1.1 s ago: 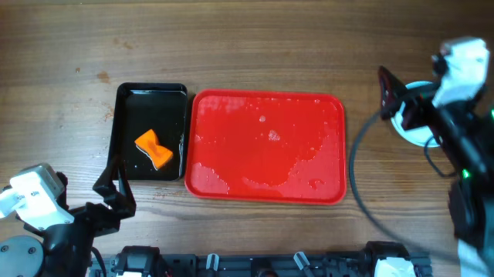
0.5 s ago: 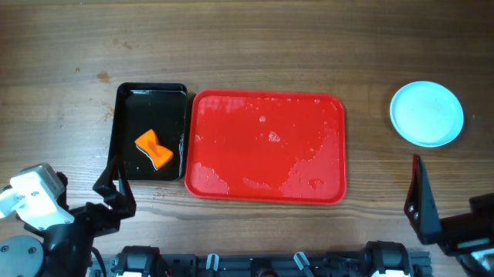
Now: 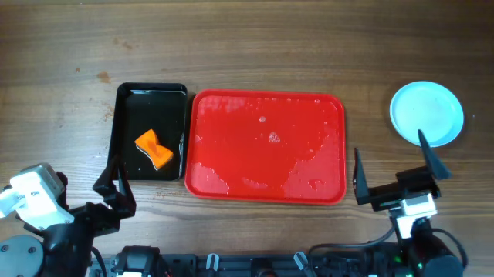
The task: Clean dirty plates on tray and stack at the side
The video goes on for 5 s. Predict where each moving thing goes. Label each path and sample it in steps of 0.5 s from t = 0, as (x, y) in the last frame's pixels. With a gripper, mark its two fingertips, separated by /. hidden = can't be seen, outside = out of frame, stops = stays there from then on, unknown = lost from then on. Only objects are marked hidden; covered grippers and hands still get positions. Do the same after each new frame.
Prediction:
robot's left gripper: (66, 173)/(117, 158) (66, 173)/(117, 158) (66, 173)/(117, 158) (66, 173)/(117, 158) (67, 175)/(118, 159) (58, 195)/(108, 180) (85, 156)/(128, 144) (104, 143)/(143, 135) (119, 149)/(158, 142) (131, 148)/(171, 147) (133, 146)/(174, 149)
robot's right gripper: (358, 148)/(417, 132) (357, 138)/(408, 129) (355, 144)/(400, 138) stops

